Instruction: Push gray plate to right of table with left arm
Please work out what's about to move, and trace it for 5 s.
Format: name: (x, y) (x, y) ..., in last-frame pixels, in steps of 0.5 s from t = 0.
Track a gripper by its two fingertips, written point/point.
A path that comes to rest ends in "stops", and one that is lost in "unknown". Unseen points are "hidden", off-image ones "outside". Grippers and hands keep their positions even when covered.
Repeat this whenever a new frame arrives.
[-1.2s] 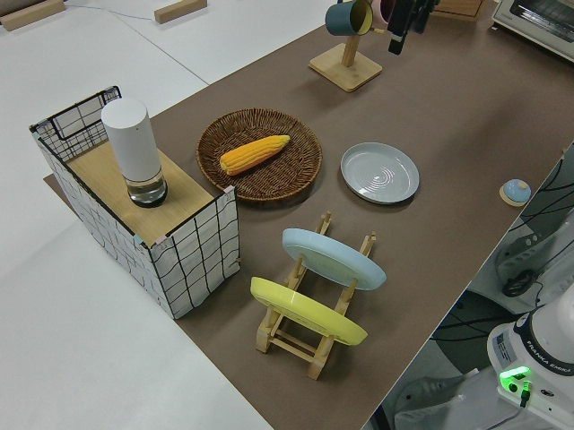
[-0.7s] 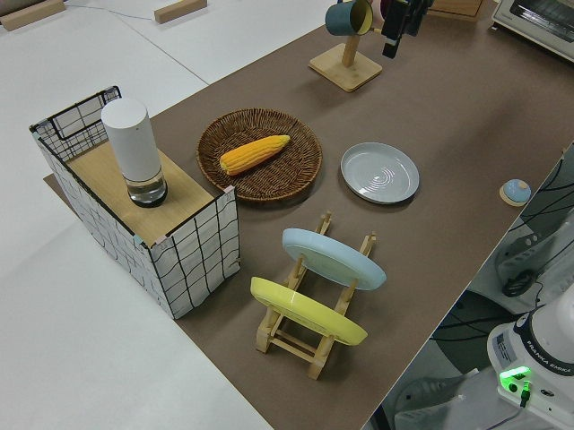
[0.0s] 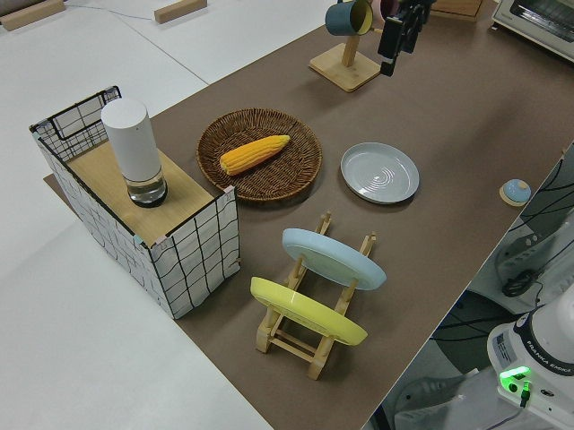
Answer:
gray plate: (379, 173) (379, 173) (379, 173) (379, 173) (379, 173) (380, 173) (383, 172) (386, 171) (398, 162) (419, 146) (434, 129)
black robot gripper: (386, 74)/(407, 52) (377, 108)/(397, 83) (369, 141)/(386, 115) (367, 167)/(383, 140) (370, 189)/(384, 162) (371, 206)/(385, 180) (371, 204)/(384, 179) (371, 202)/(384, 178) (381, 191)/(395, 168) (401, 172)/(415, 150) (419, 156)/(434, 134)

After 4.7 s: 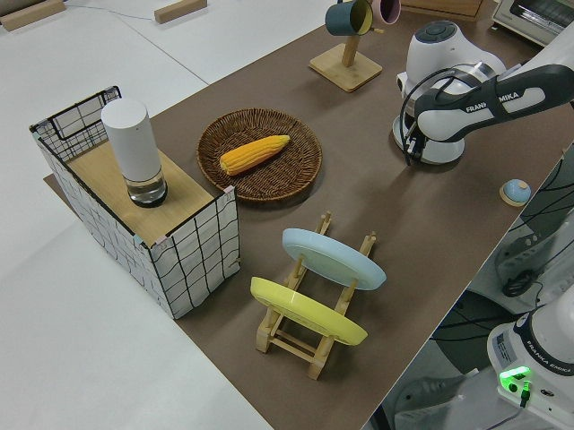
gray plate: (429, 138) (439, 121) (456, 113) (473, 104) (478, 102) (482, 100) stops
black robot gripper: (410, 164)/(424, 142) (428, 150)/(443, 127) (446, 140)/(462, 118) (465, 131)/(480, 109) (457, 130)/(472, 108) (446, 130)/(462, 108) (436, 131)/(452, 108) (429, 111)/(449, 88) (423, 91)/(446, 67) (418, 75)/(443, 51) (416, 74)/(441, 49)

